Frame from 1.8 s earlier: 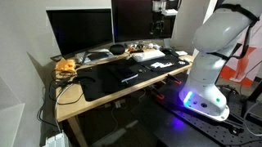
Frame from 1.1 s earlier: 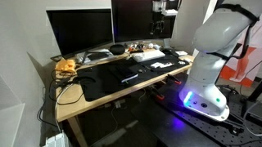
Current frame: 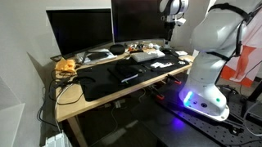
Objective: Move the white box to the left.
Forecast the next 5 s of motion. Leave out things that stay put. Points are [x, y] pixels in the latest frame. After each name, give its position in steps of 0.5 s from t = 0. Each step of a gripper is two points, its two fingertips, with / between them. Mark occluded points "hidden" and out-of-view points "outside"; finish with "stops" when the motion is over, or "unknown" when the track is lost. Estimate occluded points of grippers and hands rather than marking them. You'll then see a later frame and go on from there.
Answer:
gripper: [169, 41]/[167, 44] [172, 41]/[171, 44] [175, 42]/[175, 45] [175, 42]/[175, 45] [175, 42]/[177, 45] [178, 42]/[181, 45] [178, 45]/[181, 48] [180, 47]/[182, 50] [180, 49]/[183, 52] stops

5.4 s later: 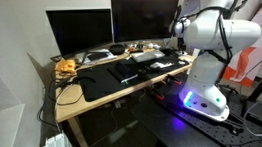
white box: [181, 53] [181, 53] [181, 53] [181, 52] [182, 50] [184, 47] [182, 46] [178, 46] [179, 46] [178, 48] [176, 51]
gripper: [180, 51]/[183, 53] [180, 51]/[183, 54] [179, 52]/[183, 54] [179, 51]/[183, 54] [180, 48]/[183, 51] [182, 45]/[185, 48] [181, 44]/[184, 47] [175, 44]/[177, 47] [176, 44]/[178, 48] [176, 45]/[178, 49] [174, 50]/[176, 53]

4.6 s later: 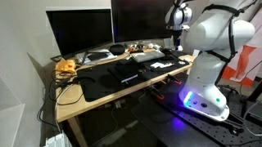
white box: [178, 48] [176, 52] [173, 53] [170, 53] [167, 54] [166, 55] [162, 58] [160, 59] [160, 61] [159, 63] [159, 64]
gripper: [175, 46]/[177, 49] [174, 51]/[176, 53] [172, 52]/[171, 55] [168, 52]/[165, 54] [167, 52]/[164, 55] [167, 53]/[164, 56] [163, 57]/[159, 59] [161, 58]/[156, 60] [161, 61]/[155, 63] stops

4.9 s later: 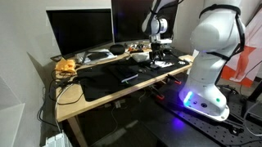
gripper: [161, 63]/[154, 64] [161, 62]/[155, 64] [162, 61]/[155, 63] [169, 57]/[163, 59] [175, 56]/[173, 58] [176, 57]/[175, 59] [177, 61]/[174, 61] [178, 62]/[173, 61] [173, 64]/[169, 63] [172, 62]/[171, 62] [173, 60]/[173, 60]

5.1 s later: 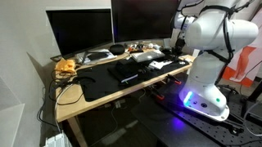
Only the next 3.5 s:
gripper: [174, 60]/[174, 60] [176, 59]/[176, 59] [177, 59]/[176, 59] [179, 58]/[175, 56] [180, 55]/[175, 53] [178, 52]/[173, 51] [174, 49]/[169, 50] [169, 44]/[163, 46]

